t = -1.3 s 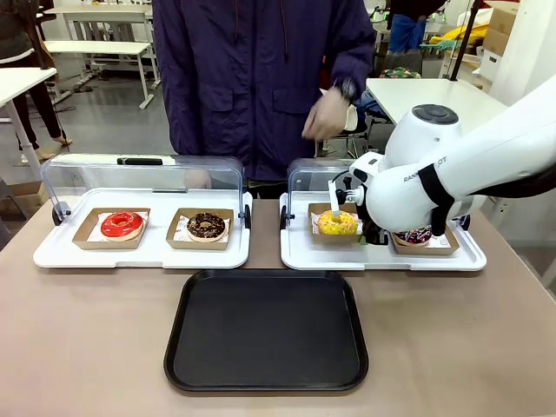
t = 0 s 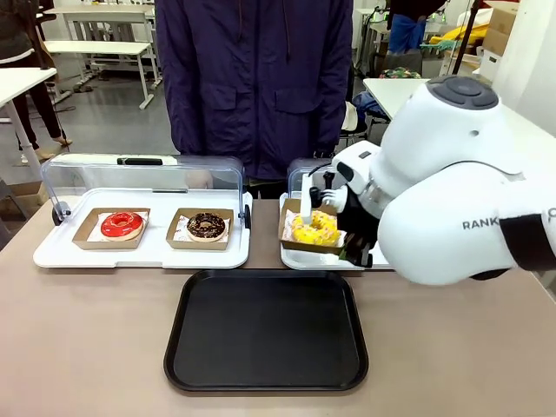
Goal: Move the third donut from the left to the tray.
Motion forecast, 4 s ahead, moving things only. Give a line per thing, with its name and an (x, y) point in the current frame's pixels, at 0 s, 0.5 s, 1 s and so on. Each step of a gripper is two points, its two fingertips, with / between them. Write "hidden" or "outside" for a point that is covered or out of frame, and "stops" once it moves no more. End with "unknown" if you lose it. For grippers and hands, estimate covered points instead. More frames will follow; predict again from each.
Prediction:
yellow donut in paper box: (314, 228) (293, 259) (272, 290) (267, 304) (265, 309) stops
robot's right gripper: (342, 259)/(342, 259) (314, 292)/(314, 293) (304, 320)/(304, 321) (296, 335)/(296, 336) (295, 341)/(295, 342) (293, 332)/(293, 347) (297, 301)/(297, 339) (316, 286)/(319, 333) (317, 287)/(321, 334)

